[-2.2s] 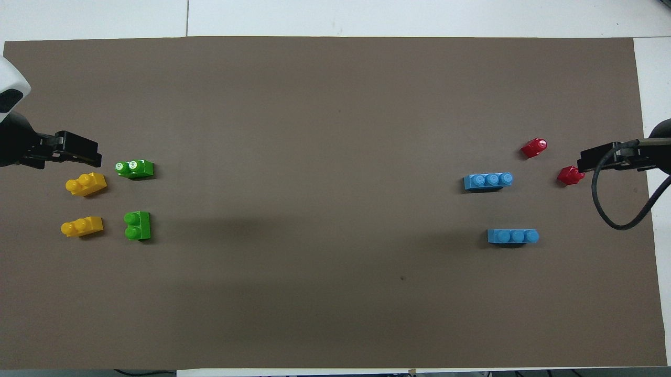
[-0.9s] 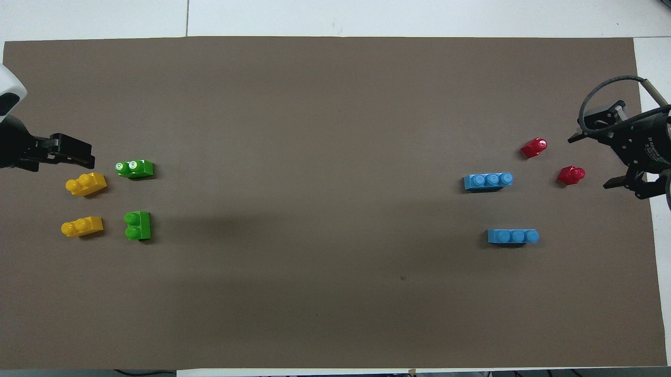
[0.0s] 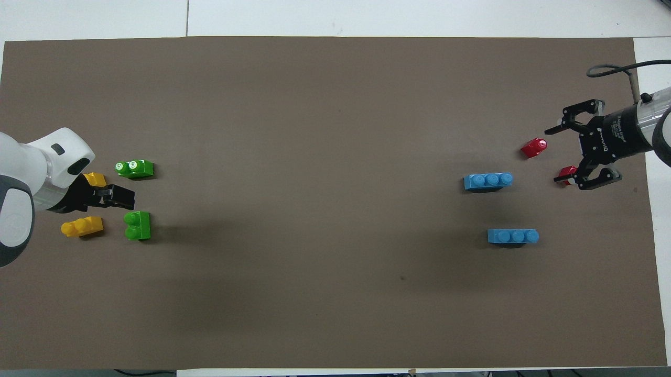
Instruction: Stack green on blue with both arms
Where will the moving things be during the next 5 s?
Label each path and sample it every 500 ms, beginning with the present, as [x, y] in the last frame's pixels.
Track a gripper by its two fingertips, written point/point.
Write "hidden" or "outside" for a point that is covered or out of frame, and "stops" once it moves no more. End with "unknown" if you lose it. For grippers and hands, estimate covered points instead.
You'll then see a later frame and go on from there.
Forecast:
green toy brick: [137, 225] [137, 225] [137, 225] [137, 225] [137, 225] [137, 225] [137, 225] [122, 209] [120, 202] [124, 198] [133, 196]
long blue toy brick: [488, 181] [488, 181] [488, 181] [488, 181] [488, 181] [488, 181] [488, 181] [488, 185] [453, 167] [396, 156] [342, 163]
robot's left gripper: [128, 203]/[84, 205] [140, 209]/[99, 211] [142, 218]/[102, 220] [146, 221]/[107, 224] [150, 222]/[112, 224] [153, 222]/[115, 225] [145, 224]/[131, 224] [132, 208]/[117, 209] [123, 200]/[107, 201] [134, 193]/[119, 196] [142, 190]/[127, 194]
robot's right gripper: [556, 177]/[547, 134] [532, 186]/[526, 146] [519, 195]/[514, 157] [510, 201]/[506, 164] [507, 206]/[503, 170] [505, 206]/[502, 171] [500, 203]/[498, 171] [497, 192]/[496, 179] [482, 167]/[482, 153] [402, 164]/[401, 149] [350, 172]/[351, 158]

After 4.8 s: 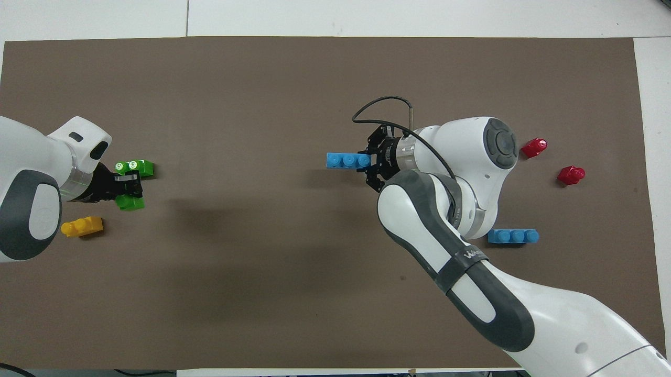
green toy brick: [129, 197] [139, 195] [182, 185] [237, 172] [282, 161] [302, 160] [320, 159] [325, 162] hidden hidden hidden
long blue toy brick: [349, 161] [333, 165] stops
robot's left gripper: [136, 191]/[121, 195] [147, 189]/[132, 194] [181, 179]/[167, 188] [227, 163]/[220, 178] [278, 151]/[278, 166] [305, 143]/[307, 157] [316, 148]/[317, 163] [323, 154]/[324, 168] [324, 156]/[325, 170] [324, 158]/[323, 171] [323, 158]/[320, 176]
robot's right gripper: [361, 169]/[362, 154] [343, 174]/[344, 161] stops

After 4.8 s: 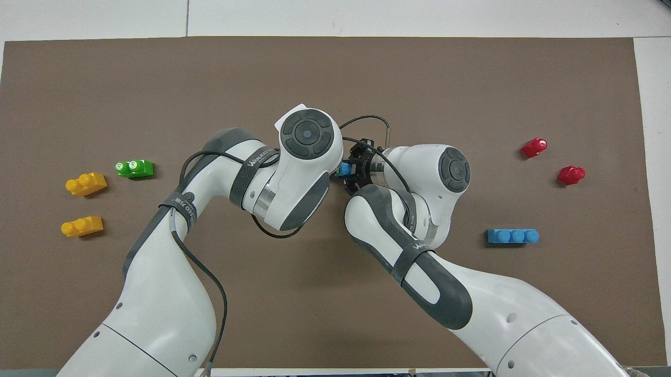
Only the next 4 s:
robot's left gripper: [325, 158]/[323, 172] [315, 146]/[308, 183] [258, 119]/[242, 160] [158, 119]/[122, 150] [126, 145]/[78, 163] [85, 175]/[31, 189] [99, 192]/[46, 200] [102, 183]/[49, 191] [96, 172]/[41, 179]
robot's right gripper: [342, 176]/[344, 163] [345, 177]/[347, 163] [352, 186]/[358, 152] [379, 177]/[382, 141] [426, 155]/[408, 121] [508, 147]/[466, 133] [571, 167]/[522, 167] [588, 174]/[536, 178] [598, 171]/[545, 174]

